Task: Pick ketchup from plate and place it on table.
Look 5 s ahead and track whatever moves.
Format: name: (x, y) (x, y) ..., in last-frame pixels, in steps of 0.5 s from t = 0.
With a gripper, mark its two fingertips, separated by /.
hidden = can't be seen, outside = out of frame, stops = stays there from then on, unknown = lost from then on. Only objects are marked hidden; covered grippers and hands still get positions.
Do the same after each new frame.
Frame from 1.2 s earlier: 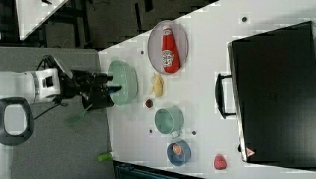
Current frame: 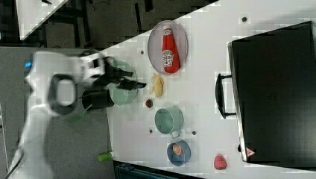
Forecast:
red ketchup bottle: (170, 51) (170, 51) (170, 51) (170, 51) (169, 46) (161, 46) (150, 49) (128, 49) (149, 69) (180, 93) (191, 99)
black robot gripper: (146, 85)/(133, 74) (160, 72)/(151, 66) (172, 61)/(167, 58) (178, 56)/(173, 53) (178, 51)/(173, 49) (171, 51)/(165, 49) (161, 55)/(155, 52) (142, 57)/(134, 56) (162, 77)/(155, 76) (190, 101)/(184, 99) (197, 105)/(191, 103)

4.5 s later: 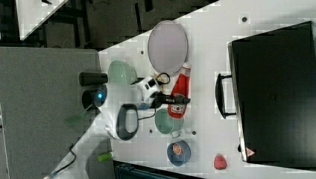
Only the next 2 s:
red ketchup bottle: (180, 93) (191, 99) (195, 100) stops
black robot gripper: (190, 100)/(184, 99) (197, 105)/(191, 103) (177, 96)/(168, 91) (146, 82)/(134, 72) (125, 72)/(111, 59)

